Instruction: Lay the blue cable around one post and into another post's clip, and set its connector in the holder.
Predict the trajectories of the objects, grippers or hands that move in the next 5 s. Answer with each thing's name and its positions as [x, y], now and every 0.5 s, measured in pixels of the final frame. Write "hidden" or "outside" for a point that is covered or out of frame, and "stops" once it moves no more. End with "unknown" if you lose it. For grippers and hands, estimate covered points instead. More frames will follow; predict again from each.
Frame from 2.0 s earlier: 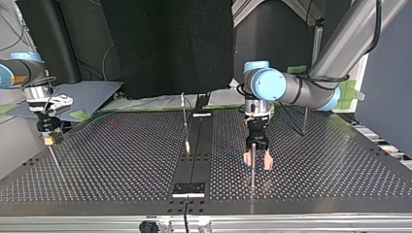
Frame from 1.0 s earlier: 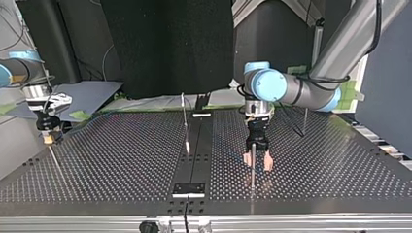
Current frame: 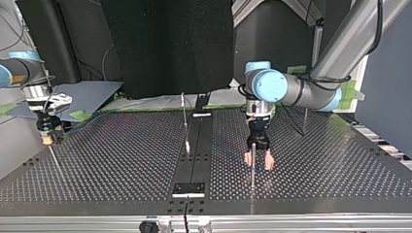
robot's left gripper: [258, 157] [264, 153] [268, 136] [275, 141] [268, 150] [267, 157] [268, 165] [274, 159] [263, 142] [265, 129] [273, 119]

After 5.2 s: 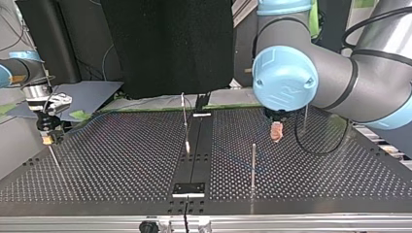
robot's left gripper: [278, 120] [295, 127] [296, 129] [296, 133] [296, 134] [295, 133] [273, 126] [257, 117] [245, 109] [240, 100] [241, 91]

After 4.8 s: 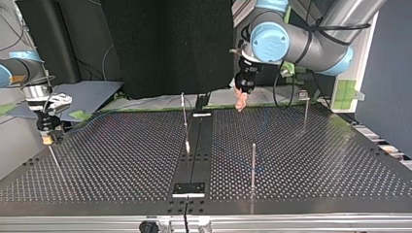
robot's left gripper: [240, 95] [243, 87] [246, 76] [246, 63] [245, 47] [241, 54] [244, 62] [247, 69] [252, 74] stops

